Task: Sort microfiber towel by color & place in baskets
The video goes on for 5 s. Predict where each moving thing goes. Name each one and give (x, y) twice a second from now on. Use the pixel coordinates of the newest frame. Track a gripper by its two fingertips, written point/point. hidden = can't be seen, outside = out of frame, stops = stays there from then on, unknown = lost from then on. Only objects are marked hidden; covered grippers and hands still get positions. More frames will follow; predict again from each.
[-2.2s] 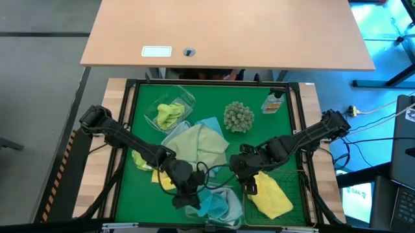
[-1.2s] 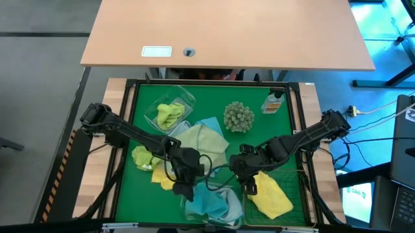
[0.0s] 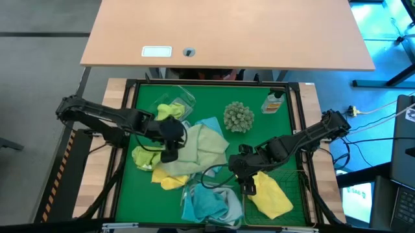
pale green towel: (196, 150) (196, 150) (196, 150) (196, 150) (196, 150) (196, 150) (196, 150) (198, 151) (194, 129) (173, 95) (171, 90)
robot's left gripper: (183, 142)/(184, 146) (180, 147)/(180, 151) (183, 147)/(183, 151) (182, 148)/(182, 153) (181, 148)/(181, 155) (181, 150)/(181, 152) (185, 150)/(185, 150) (192, 138)/(192, 138) (185, 106)/(185, 106) (161, 62)/(161, 62) (162, 63)/(162, 63)

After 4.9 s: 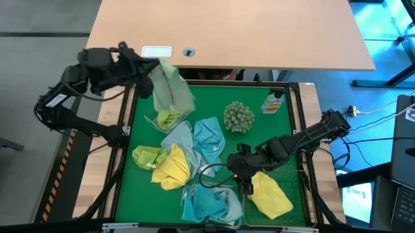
pale green towel: (171, 89) (170, 97) (168, 106) (168, 110) stops
robot's left gripper: (160, 61)/(160, 61) (164, 76)/(164, 76) (162, 102)/(162, 102) (163, 110)/(163, 110) (172, 108)/(172, 108) (173, 103)/(175, 106) (169, 94)/(171, 98) (173, 110)/(174, 114) (174, 114)/(175, 119) stops
robot's right gripper: (232, 180)/(232, 168) (232, 180)/(232, 168) (232, 180)/(232, 168) (231, 179)/(231, 167) (230, 178)/(231, 166) (229, 176)/(230, 164) (228, 172)/(229, 161) (220, 158)/(222, 147) (216, 150)/(217, 141) (214, 146)/(216, 137) (215, 149)/(216, 144)

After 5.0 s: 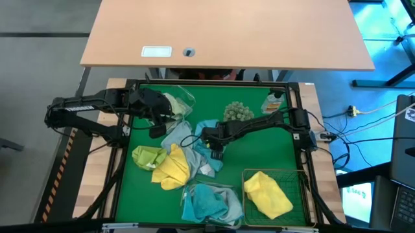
teal towel with white tag: (209, 144) (209, 145) (202, 138) (189, 173) (204, 201) (210, 202) (212, 203) stops
robot's left gripper: (174, 115)/(175, 120) (154, 113)/(155, 118) (139, 118)/(139, 123) (151, 125)/(151, 129) (154, 126)/(155, 130) (155, 128)/(155, 132) (155, 128)/(155, 132) (155, 128)/(155, 132) (161, 138)/(160, 142) (166, 152)/(164, 156) (167, 170)/(165, 174)
robot's right gripper: (215, 149)/(216, 144) (215, 144)/(215, 143) (207, 140)/(207, 140) (202, 172)/(202, 172) (215, 204)/(215, 203) (223, 199)/(223, 198) (222, 198)/(222, 198) (222, 200)/(222, 196) (223, 203)/(223, 195) (223, 204)/(223, 195) (223, 199)/(222, 190)

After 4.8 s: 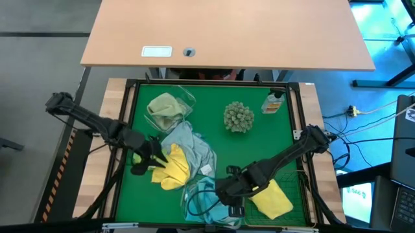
yellow towel: (172, 169) (173, 169) (173, 168) (175, 167) (177, 168) (176, 172) (176, 173) (177, 174) (186, 173) (213, 167) (247, 175)
robot's left gripper: (167, 163)/(165, 167) (167, 181)/(165, 185) (170, 177)/(169, 181) (170, 181)/(170, 182) (175, 177)/(175, 177) (178, 170)/(178, 170) (179, 169)/(179, 169) (179, 169)/(179, 169) stops
robot's right gripper: (227, 201)/(227, 192) (219, 195)/(219, 186) (219, 195)/(219, 186) (219, 194)/(219, 186) (209, 195)/(207, 186) (194, 169)/(194, 160) (186, 171)/(184, 163) (181, 172)/(180, 168) (188, 168)/(188, 167) (219, 162)/(219, 161) (253, 175)/(253, 174)

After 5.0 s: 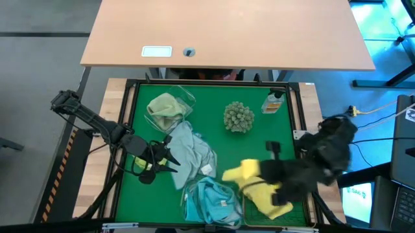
yellow towel: (247, 175) (270, 195) (276, 201) (271, 198) (267, 194) stops
robot's left gripper: (180, 166)/(177, 171) (180, 166)/(177, 171) (180, 166)/(177, 171) (180, 166)/(177, 171) (179, 165)/(176, 171) (177, 165)/(175, 170) (167, 161)/(165, 167) (146, 150)/(147, 154) (145, 156)/(146, 161) (147, 157)/(148, 162) (148, 160)/(149, 164)
robot's right gripper: (253, 175)/(253, 174) (285, 201)/(285, 201) (283, 202)/(283, 202) (272, 187)/(272, 187) (264, 195)/(264, 194) (263, 195)/(264, 194) (263, 198)/(266, 194) (263, 204)/(268, 196) (262, 206)/(266, 198) (273, 213)/(278, 204) (249, 204)/(253, 194)

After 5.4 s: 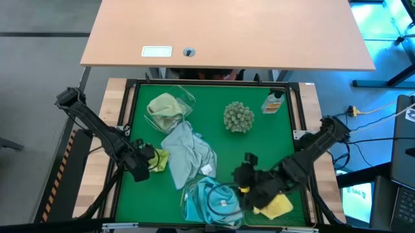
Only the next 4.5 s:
lime green towel: (151, 159) (152, 160) (153, 162) (155, 164) (162, 163) (167, 140) (165, 107) (163, 100) (165, 105) (167, 109)
robot's left gripper: (149, 160)/(150, 165) (150, 160)/(151, 165) (151, 162)/(151, 164) (152, 168)/(152, 168) (158, 163)/(158, 163) (158, 140)/(158, 140) (151, 99)/(151, 99) (157, 95)/(157, 95) (164, 104)/(164, 104) (167, 113)/(167, 113)
robot's right gripper: (229, 187)/(231, 175) (212, 174)/(214, 163) stops

